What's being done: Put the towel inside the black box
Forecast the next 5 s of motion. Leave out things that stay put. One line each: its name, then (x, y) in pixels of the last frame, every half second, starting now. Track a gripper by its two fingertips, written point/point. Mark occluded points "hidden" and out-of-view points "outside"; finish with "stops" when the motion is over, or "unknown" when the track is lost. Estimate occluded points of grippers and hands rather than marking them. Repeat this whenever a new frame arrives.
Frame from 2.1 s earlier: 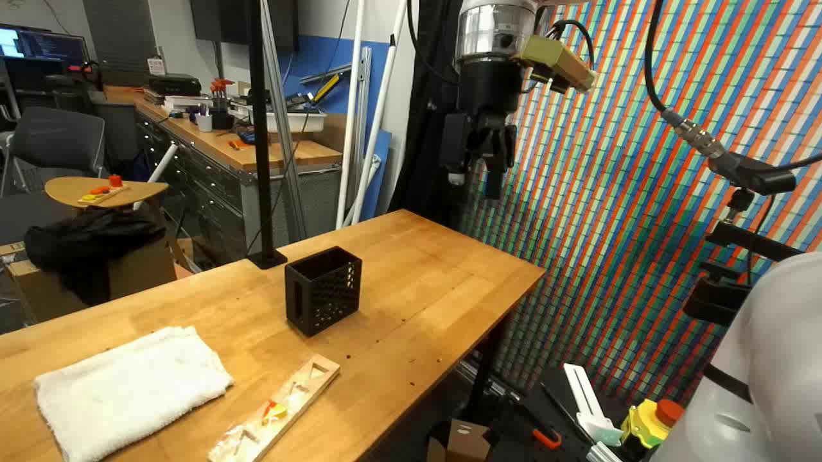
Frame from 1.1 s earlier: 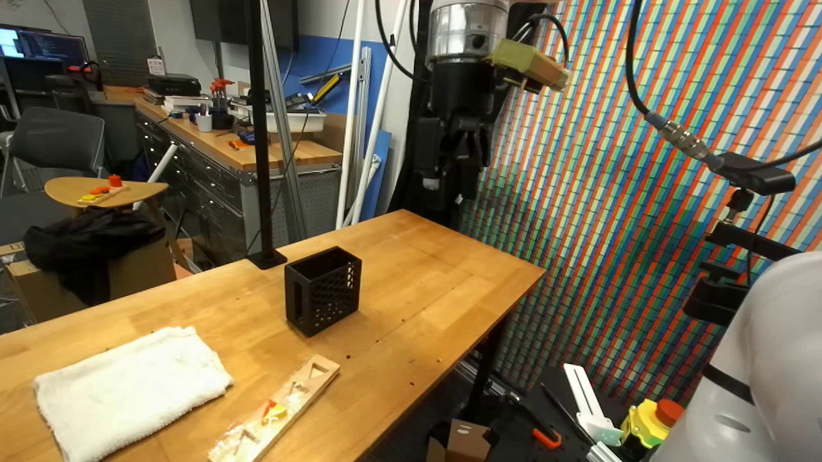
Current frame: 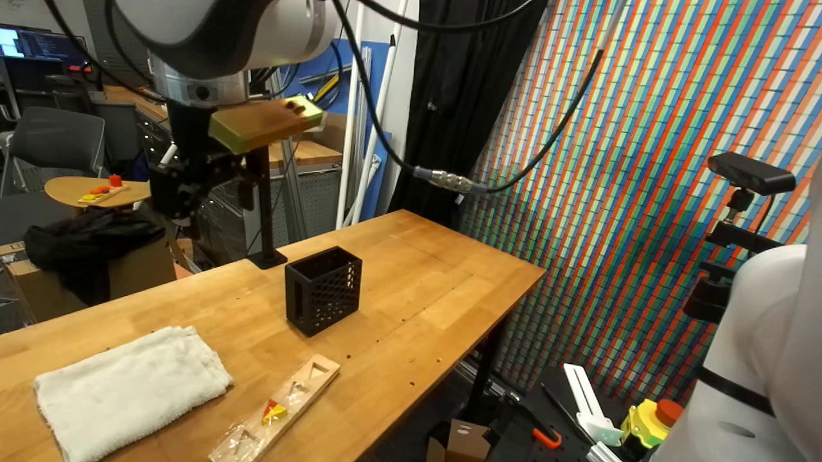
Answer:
white towel: (131, 390) (131, 390) (131, 390) (131, 390) (129, 389) (142, 374) (158, 345) (179, 288) (233, 241) (284, 228) (315, 239)
gripper: (244, 208)/(195, 235) (197, 254)/(145, 288) (169, 309)/(117, 348) (148, 364)/(93, 408) (142, 373)/(94, 410) (135, 368)/(120, 380) (159, 336)/(151, 342) (188, 267)/(181, 272) (243, 217)/(236, 221) (310, 201)/(305, 204) (336, 220)/(333, 223)

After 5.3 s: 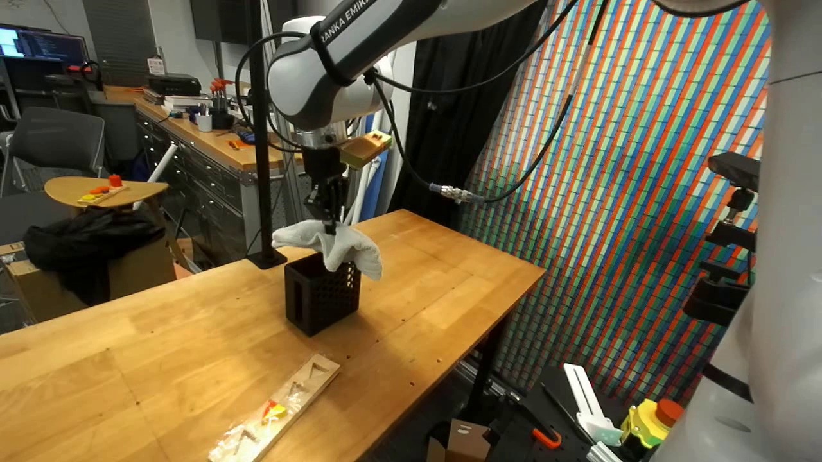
white towel: (331, 245) (325, 258) stops
gripper: (336, 229)/(333, 232) (324, 251)/(321, 254) (327, 260)/(323, 263) (326, 273)/(322, 276) (322, 281)/(318, 284) (327, 272)/(315, 281) (331, 252)/(319, 262) (343, 233)/(332, 245) (354, 224)/(344, 239) (358, 234)/(351, 249) (355, 247)/(353, 251)

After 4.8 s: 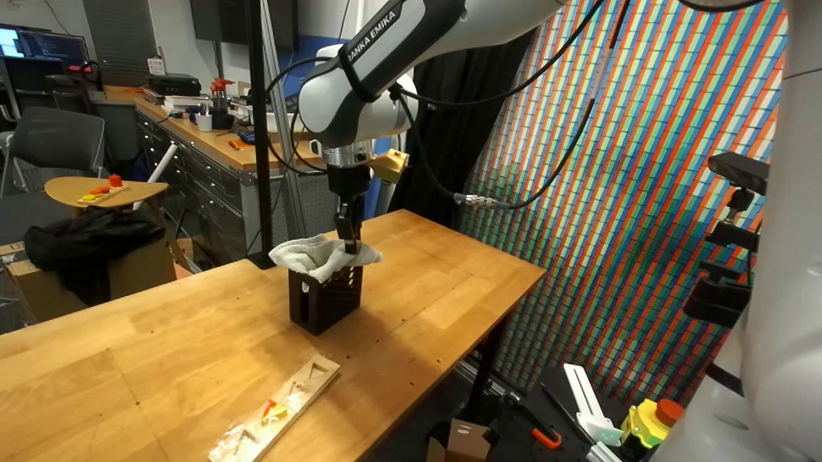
white towel: (324, 258) (322, 258) (315, 259) (309, 265) (305, 280) (302, 291) stops
gripper: (356, 244)/(352, 253) (349, 247)/(348, 249) (329, 251)/(328, 253) (325, 265)/(324, 267) (321, 287)/(319, 288) (310, 310)/(308, 311) (318, 282)/(314, 285) (323, 242)/(312, 252) (298, 241)/(289, 250) (287, 253)/(276, 264) (302, 248)/(291, 261)

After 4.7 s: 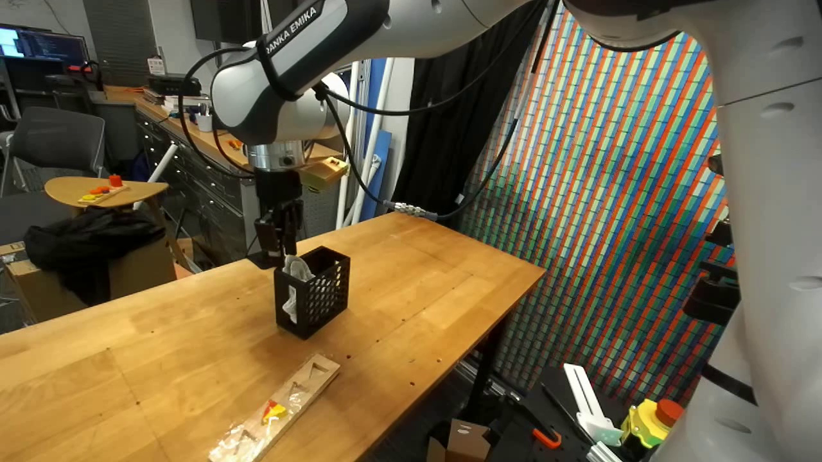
white towel: (303, 287) (303, 287) (303, 287) (303, 287) (303, 287) (304, 289) (305, 293) (306, 294) (306, 298) (297, 303) (292, 304)
black perforated box: (312, 293) (312, 293) (312, 293) (312, 293) (312, 293) (312, 293) (312, 293) (312, 293) (312, 293) (303, 297) (297, 299)
gripper: (292, 254)/(281, 265) (302, 247)/(293, 259) (302, 251)/(294, 261) (299, 262)/(298, 264) (300, 263)/(299, 264) (303, 265)/(302, 267) (312, 276)/(311, 277) (313, 279)/(312, 280) (315, 291)/(314, 292) (308, 309)/(307, 309) (301, 314)/(300, 315)

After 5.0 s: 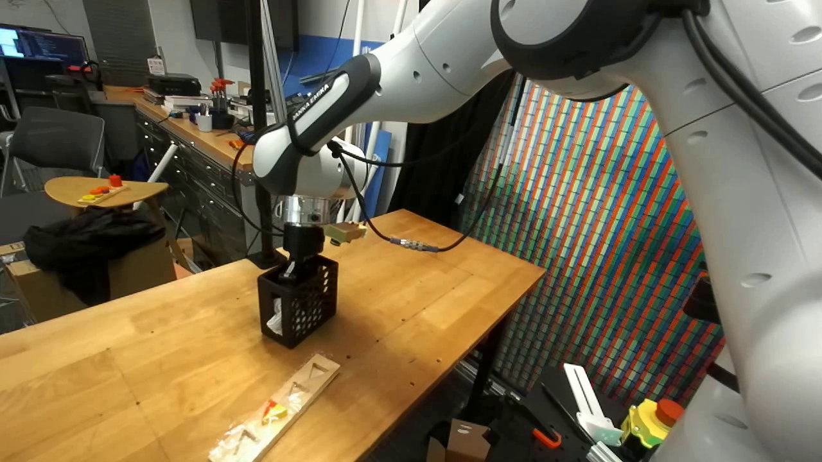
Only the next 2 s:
gripper: (301, 314)/(300, 315) (300, 298)/(298, 299) (312, 262)/(310, 263) (355, 230)/(343, 238) (398, 226)/(379, 241)

